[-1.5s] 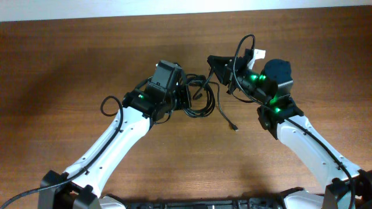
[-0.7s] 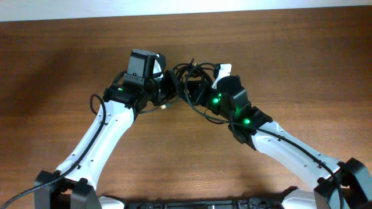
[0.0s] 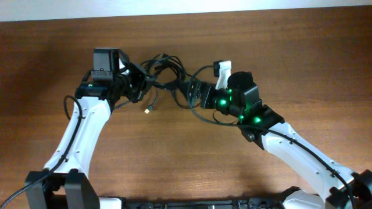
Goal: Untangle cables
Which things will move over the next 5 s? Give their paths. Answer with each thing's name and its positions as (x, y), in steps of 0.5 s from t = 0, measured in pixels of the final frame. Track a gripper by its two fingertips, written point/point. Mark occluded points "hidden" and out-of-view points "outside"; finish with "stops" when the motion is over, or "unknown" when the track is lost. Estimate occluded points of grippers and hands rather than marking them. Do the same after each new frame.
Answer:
short black cable: (164, 77) (163, 80) (163, 82) (162, 84) (168, 93) (182, 115) (173, 103) (180, 101) (186, 95) stops
long black cable: (170, 80) (168, 82) (166, 85) (164, 85) (171, 93) (187, 110) (182, 102) (191, 103) (196, 101) stops
robot's left gripper: (155, 78)/(155, 77) (153, 92)/(154, 91) (155, 85)/(156, 85) (148, 83)/(149, 83) (156, 94)/(157, 93) (171, 112)/(172, 112) (162, 99)/(163, 99) (171, 97)/(177, 97) (166, 106)/(187, 102) (177, 103)/(177, 103) (171, 102)/(178, 98)
robot's right gripper: (180, 88)/(198, 90) (188, 103)/(209, 104) (181, 115)/(199, 110) (176, 111)/(192, 122) (183, 72)/(194, 90) (204, 49)/(210, 67) (190, 94)/(205, 102) (185, 109)/(185, 109) (188, 106)/(188, 106) (188, 110)/(188, 110) (186, 107)/(186, 108)

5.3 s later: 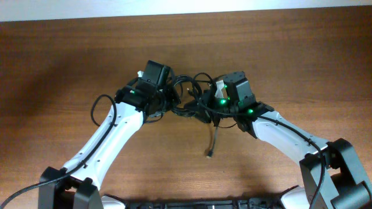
short black cable: (186, 96) (164, 92) (160, 104) (161, 100) (164, 91) (166, 92) (169, 95) (164, 90) (168, 87) (175, 71) (167, 93)
long black cable: (194, 104) (174, 102) (168, 111) (170, 110) (173, 105) (176, 107) (178, 110) (175, 114) (173, 114) (179, 105) (167, 118)
robot's left gripper: (172, 100)/(173, 100) (149, 91)/(150, 91) (144, 103)/(145, 103) (150, 99)/(151, 99) (150, 89)/(151, 89) (150, 96)/(151, 96) (155, 95)/(156, 95) (146, 88)/(147, 88) (154, 86)/(155, 86) (160, 73)/(161, 72) (155, 87)/(156, 88)
robot's right gripper: (184, 107)/(187, 111) (183, 132)/(198, 138) (188, 113)/(196, 106) (193, 109)/(195, 107) (178, 128)/(183, 122) (183, 135)/(201, 121) (186, 111)/(193, 105) (179, 120)/(179, 119) (173, 112)/(173, 112) (179, 125)/(181, 124) (196, 121)/(213, 116)

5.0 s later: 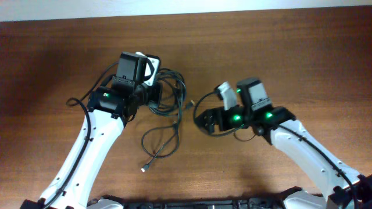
short black cable: (167, 93) (181, 104) (186, 98) (186, 93) (179, 93) (168, 89) (157, 84) (162, 88) (182, 96) (202, 103) (189, 107)
long black cable: (167, 118) (176, 123) (177, 118) (176, 114) (173, 116) (169, 116) (165, 116) (174, 118) (193, 120) (213, 121) (204, 119)
robot's left gripper: (155, 87)/(156, 88) (174, 95)/(174, 96) (166, 86)/(186, 99) (170, 92)/(180, 90) (148, 86)/(149, 86) (147, 82)/(147, 82) (142, 87)/(142, 87) (138, 87)/(139, 86) (134, 87)/(140, 86) (120, 91)/(149, 81) (159, 92)/(183, 91)
robot's right gripper: (196, 121)/(213, 116) (195, 102)/(205, 89) (197, 93)/(197, 93) (194, 92)/(194, 92) (191, 111)/(208, 113) (160, 120)/(182, 105) (164, 118)/(165, 118) (173, 121)/(173, 121) (212, 106)/(213, 106) (211, 107)/(211, 107) (205, 107)/(205, 107)

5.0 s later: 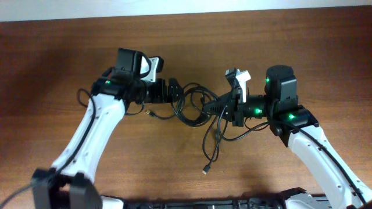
short black cable: (189, 107) (189, 107) (145, 103) (141, 93) (141, 87) (146, 85) (151, 93) (150, 94) (149, 94) (156, 95) (163, 96)
long black cable: (204, 119) (205, 118) (191, 113) (205, 107) (207, 104) (204, 102) (206, 102) (206, 102) (205, 101) (204, 106) (202, 111)
robot's left gripper: (159, 92)/(183, 91) (180, 103)/(184, 103) (133, 103)/(133, 103) (116, 94)/(116, 94) (124, 84)/(124, 84) (148, 75)/(148, 75) (161, 77)/(161, 77) (162, 77)/(162, 77) (160, 78)/(160, 78) (174, 78)/(174, 78) (167, 66)/(167, 64)
robot's right gripper: (205, 107)/(205, 107) (204, 106)/(204, 106) (205, 101)/(205, 101) (252, 106)/(252, 106) (288, 106)/(295, 113) (231, 100)/(252, 104) (192, 100)/(212, 101) (183, 91)/(202, 95) (186, 85)/(204, 92) (188, 93)/(207, 100) (193, 113)/(215, 117)

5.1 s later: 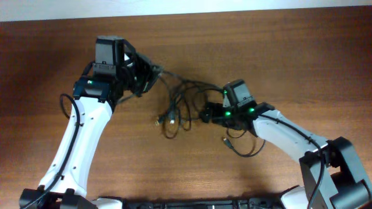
short black cable: (164, 96) (169, 94) (172, 93) (173, 93) (168, 81) (175, 83) (178, 83) (183, 79) (189, 75) (187, 78) (184, 82)
long black cable: (202, 112) (203, 111) (203, 110) (203, 110) (195, 104) (196, 105) (194, 108) (195, 112) (196, 116) (196, 120) (196, 122)
robot's left gripper: (159, 73)/(161, 69) (128, 93)/(143, 83) (159, 79)/(177, 78) (168, 89)/(168, 89) (158, 60)/(158, 60) (169, 70)/(169, 70) (175, 74)/(175, 74) (164, 76)/(183, 81) (171, 81)/(178, 83) (165, 79)/(181, 82) (160, 80)/(175, 83)
robot's right gripper: (201, 114)/(223, 120) (233, 112)/(252, 122) (229, 97)/(246, 101) (231, 102)/(248, 107) (210, 107)/(229, 106) (185, 85)/(203, 72) (189, 74)/(189, 74) (201, 63)/(201, 63) (203, 69)/(203, 69) (198, 81)/(198, 81) (197, 88)/(197, 88)

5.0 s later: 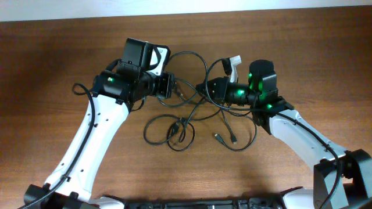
short black cable: (184, 82) (184, 88) (187, 85) (193, 83) (185, 91) (182, 94) (173, 92) (159, 87) (151, 84) (118, 82) (94, 74)
long black cable: (196, 122) (196, 125) (196, 127) (197, 128) (194, 131) (193, 131) (190, 131) (184, 132) (178, 131) (193, 127) (208, 124)
robot's left gripper: (160, 80)/(175, 83) (150, 78)/(168, 82) (152, 78)/(171, 82) (165, 98)/(188, 91) (169, 107)/(186, 85) (168, 96)/(175, 86) (172, 89)/(172, 89) (138, 63)/(138, 63) (138, 62)/(138, 62) (107, 59)/(107, 59) (82, 41)/(82, 41)
robot's right gripper: (197, 88)/(197, 88) (193, 96)/(193, 96) (196, 93)/(196, 93) (199, 86)/(199, 86) (184, 96)/(184, 96) (184, 99)/(184, 99) (181, 101)/(182, 102) (178, 107)/(193, 107) (161, 113)/(169, 110) (227, 87)/(227, 87) (263, 112)/(266, 113)

